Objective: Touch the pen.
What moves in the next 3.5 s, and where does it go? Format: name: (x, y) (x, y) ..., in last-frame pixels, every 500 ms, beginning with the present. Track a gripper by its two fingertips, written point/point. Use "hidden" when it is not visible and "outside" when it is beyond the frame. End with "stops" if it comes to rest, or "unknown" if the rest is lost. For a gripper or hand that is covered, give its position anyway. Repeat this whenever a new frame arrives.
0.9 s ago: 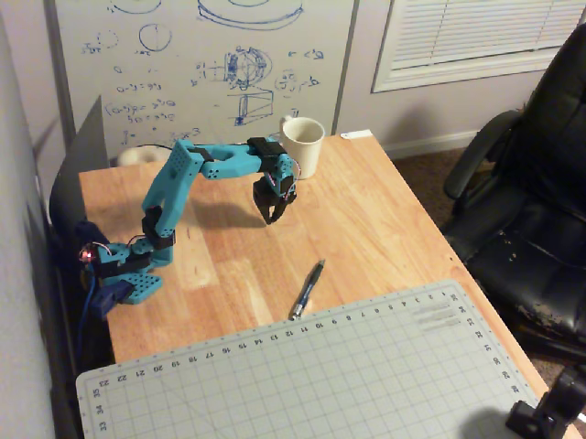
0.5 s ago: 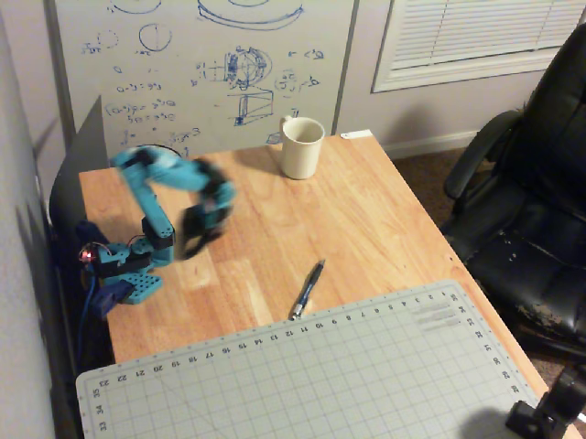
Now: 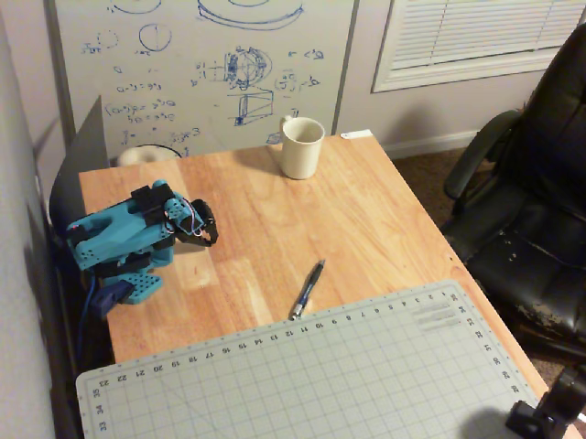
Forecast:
black robot gripper: (209, 245)/(213, 243) (209, 245)/(213, 243) (213, 235)/(217, 233) (232, 215)/(237, 213) (269, 216)/(274, 214) (303, 244)/(308, 242) (316, 266)/(322, 265) (318, 275)/(325, 274)

